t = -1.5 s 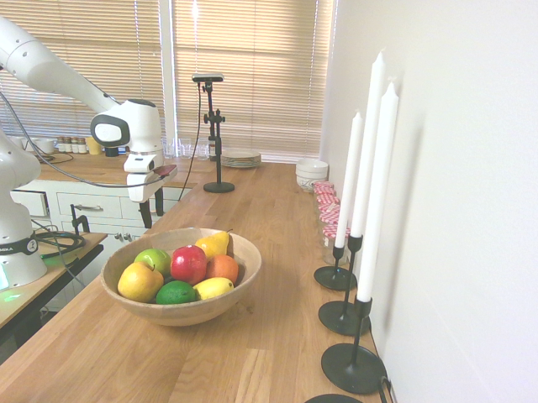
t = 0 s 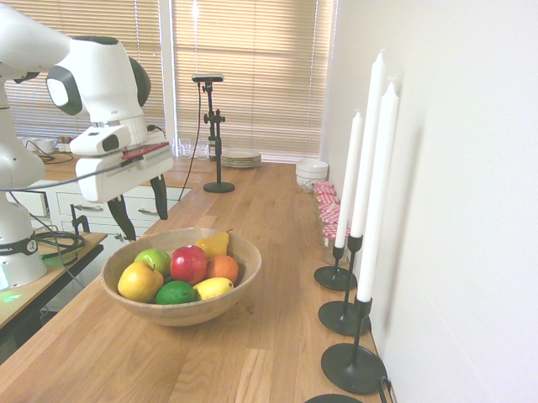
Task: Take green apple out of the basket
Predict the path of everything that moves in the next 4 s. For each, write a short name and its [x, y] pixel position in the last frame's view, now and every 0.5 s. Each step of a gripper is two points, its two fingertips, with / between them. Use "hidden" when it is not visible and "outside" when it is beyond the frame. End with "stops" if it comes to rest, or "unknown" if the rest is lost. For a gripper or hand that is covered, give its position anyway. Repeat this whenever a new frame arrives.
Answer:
green apple: [152, 264] [153, 266] [152, 267] [151, 267] [158, 247] [182, 187] [201, 187] [199, 208] [197, 230]
robot gripper: [132, 240]/[164, 219] [137, 269]/[167, 249] [136, 281]/[167, 263] [137, 282]/[165, 264] [147, 262]/[171, 244] [179, 202]/[194, 182] [200, 199]/[209, 182] [197, 220]/[207, 204] [195, 241]/[204, 225]

